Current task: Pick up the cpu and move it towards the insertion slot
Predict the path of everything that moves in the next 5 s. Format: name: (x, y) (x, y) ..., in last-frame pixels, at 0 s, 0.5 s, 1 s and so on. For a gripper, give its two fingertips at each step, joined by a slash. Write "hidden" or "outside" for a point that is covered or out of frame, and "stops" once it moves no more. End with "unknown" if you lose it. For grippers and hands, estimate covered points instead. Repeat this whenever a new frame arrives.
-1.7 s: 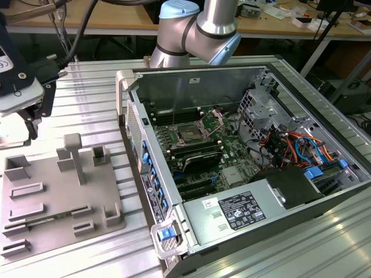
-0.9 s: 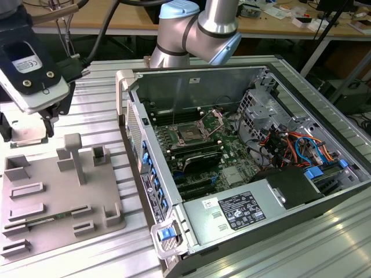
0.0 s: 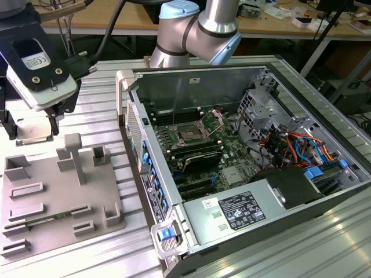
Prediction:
square silver CPU chip: (33, 130) (38, 129) (46, 127) (52, 125) (52, 123) (57, 122) (61, 121) (66, 121) (72, 120) (77, 120) (82, 119)
gripper: (54, 133)/(19, 138) (55, 131)/(19, 135) (65, 129)/(30, 134) (71, 129)/(37, 133) (71, 126)/(36, 130) (72, 125)/(38, 130) (79, 124)/(46, 129) (88, 123)/(55, 127) (95, 122)/(62, 126) (95, 122)/(63, 126) (98, 122)/(66, 126)

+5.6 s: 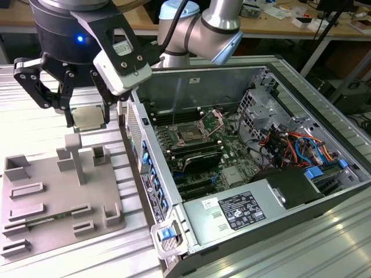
square silver CPU chip: (88, 118) (93, 117) (97, 117) (101, 116) (103, 116) (105, 116) (107, 116) (109, 115) (113, 115) (117, 115) (120, 114)
gripper: (103, 121)/(72, 125) (107, 121)/(76, 125) (112, 120)/(82, 124) (116, 119)/(86, 123) (117, 119)/(88, 123) (118, 119)/(88, 123) (120, 119)/(90, 123) (122, 118)/(93, 122) (127, 118)/(98, 122) (130, 117)/(101, 121) (133, 117)/(105, 121)

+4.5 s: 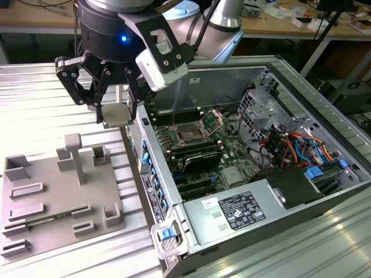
square silver CPU chip: (117, 115) (120, 114) (123, 114) (125, 114) (129, 113) (133, 113) (137, 113) (142, 112) (147, 111) (152, 111) (157, 110)
gripper: (130, 117)/(101, 121) (133, 117)/(105, 121) (136, 117)/(108, 120) (138, 116)/(110, 120) (140, 116)/(112, 120) (144, 116)/(117, 119) (148, 115)/(121, 119) (152, 115)/(126, 118) (157, 114)/(131, 117) (161, 114)/(135, 117) (166, 113)/(141, 116)

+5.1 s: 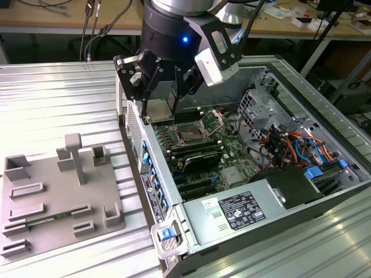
square silver CPU chip: (159, 110) (164, 110) (169, 109) (176, 109) (180, 108) (182, 108) (186, 107) (193, 104) (196, 103) (200, 102) (203, 101)
gripper: (167, 113)/(142, 116) (173, 112)/(148, 115) (178, 111)/(154, 114) (185, 111)/(161, 114) (189, 110)/(166, 113) (190, 110)/(167, 113) (192, 109)/(170, 112) (200, 106)/(178, 109) (204, 105)/(183, 108) (207, 105)/(186, 107) (210, 103)/(190, 106)

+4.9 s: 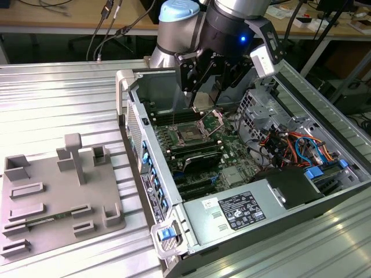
square silver CPU chip: (202, 101) (205, 100) (208, 98) (208, 97) (209, 95) (209, 93) (210, 91) (211, 89) (211, 87) stops
gripper: (209, 104)/(189, 106) (213, 102)/(193, 105) (214, 101)/(194, 103) (215, 100)/(195, 102) (215, 98)/(196, 100) (215, 95)/(197, 97) (216, 92)/(198, 94) (217, 91)/(199, 92) (218, 90)/(200, 91) stops

